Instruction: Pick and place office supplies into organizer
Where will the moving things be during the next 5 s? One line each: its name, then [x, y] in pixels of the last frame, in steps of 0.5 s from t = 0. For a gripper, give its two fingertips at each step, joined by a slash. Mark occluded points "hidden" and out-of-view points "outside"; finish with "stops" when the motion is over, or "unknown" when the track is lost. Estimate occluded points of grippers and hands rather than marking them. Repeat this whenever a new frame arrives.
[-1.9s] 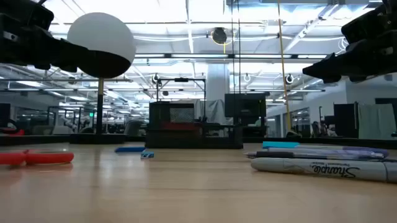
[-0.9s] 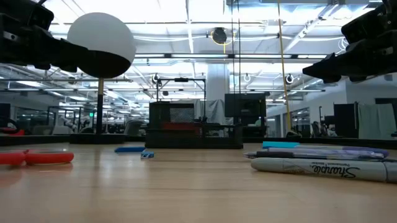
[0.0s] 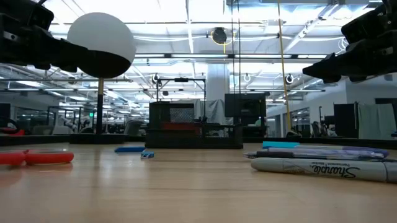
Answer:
robot's right gripper: [315, 72]/[306, 76] [315, 72]/[306, 76] [315, 72]/[306, 76] [315, 72]/[306, 76] [315, 72]/[306, 76] [315, 72]/[306, 76] [315, 72]/[306, 76] [315, 72]/[306, 76] [315, 72]/[306, 76] [312, 61]/[303, 66] [309, 45]/[301, 51]

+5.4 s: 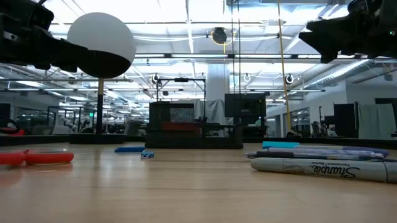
robot's right gripper: [306, 32]/[299, 40] outside/[291, 11] outside/[270, 1] [278, 8]/[279, 15] [299, 36]/[301, 39] [318, 51]/[322, 53] [320, 47]/[328, 52] [328, 56]/[336, 60] [350, 91]/[357, 94] [340, 109]/[346, 110] [327, 119]/[333, 118]

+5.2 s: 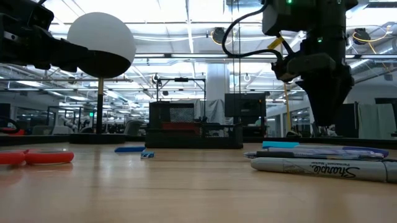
purple-capped marker: [341, 150] [341, 150] [341, 150] [342, 150] [342, 151] [339, 146] [311, 117] [253, 75] [223, 40] [219, 31] [218, 29]
robot's left gripper: [94, 55]/[88, 52] [94, 55]/[88, 52] [94, 55]/[88, 52] [94, 55]/[88, 52] [94, 55]/[88, 52] [94, 55]/[88, 52] [94, 55]/[88, 52] [94, 55]/[88, 52] [97, 51]/[93, 49] [90, 3]/outside [95, 12]/[92, 6]
robot's right gripper: [322, 119]/[328, 119] [318, 119]/[324, 119] [334, 148]/[341, 148] [341, 152]/[344, 151] [347, 152]/[347, 152] [344, 145]/[344, 145] [305, 110]/[305, 111] [249, 70]/[249, 71] [221, 36]/[221, 38] [220, 33]/[220, 35] [219, 32]/[219, 33]

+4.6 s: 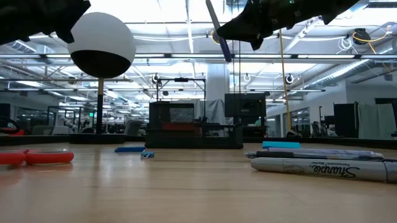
purple-capped marker: [218, 30] [218, 29] [218, 29] [218, 27] [218, 26] [218, 22] [217, 16] [213, 18] [209, 20] [206, 20] [204, 19]
robot's left gripper: [90, 3]/outside [96, 13]/[93, 6] [116, 19]/[115, 12] [159, 18]/[159, 12] [178, 16]/[181, 3] [205, 15]/[208, 0] [213, 10]/outside [213, 8]/outside [214, 7]/outside [215, 5]/[215, 3] [215, 8]/[215, 6]
robot's right gripper: [220, 33]/[220, 34] [219, 32]/[219, 33] [219, 32]/[219, 34] [220, 32]/[220, 33] [219, 28]/[219, 29] [218, 22]/[218, 23] [217, 19]/[217, 20] [212, 20]/[212, 21] [209, 21]/[209, 22] [209, 22]/[209, 25] [213, 24]/[212, 28]

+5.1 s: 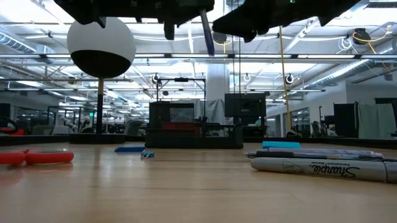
purple-capped marker: [204, 19] [203, 14] [203, 6] [205, 1] [207, 0] hidden hidden hidden hidden [231, 6] [227, 20]
robot's left gripper: [213, 5]/[213, 3] [212, 18]/[212, 15] [213, 1]/outside outside outside outside outside outside [237, 12]/outside [200, 7]/outside outside
robot's right gripper: [217, 24]/[217, 28] [242, 5]/[237, 4] [233, 8]/outside [220, 9]/outside [212, 10]/outside [207, 6]/outside outside outside outside outside [199, 18]/[200, 18]

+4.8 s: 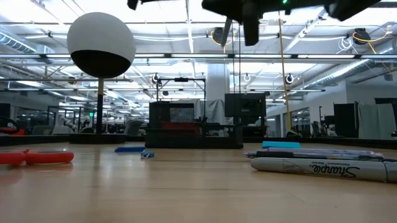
purple-capped marker: [230, 15] [221, 27] [213, 38] [196, 59] [185, 87] [184, 99] [178, 114] [174, 123] stops
robot's left gripper: outside [169, 6]/outside [158, 9]/[160, 2] [158, 6]/outside [158, 6]/outside [158, 6]/outside [158, 6]/outside [158, 6]/outside [158, 7]/outside [157, 6]/outside [154, 5]/outside
robot's right gripper: [205, 9]/[205, 8] [198, 33]/[198, 33] [193, 32]/[193, 32] [177, 53]/[177, 53] [169, 85]/[169, 85] [169, 88]/[169, 88] [168, 87]/[170, 88] [174, 61]/[176, 63] [190, 50]/[190, 54] [228, 66]/[224, 71] [283, 93]/[279, 96]

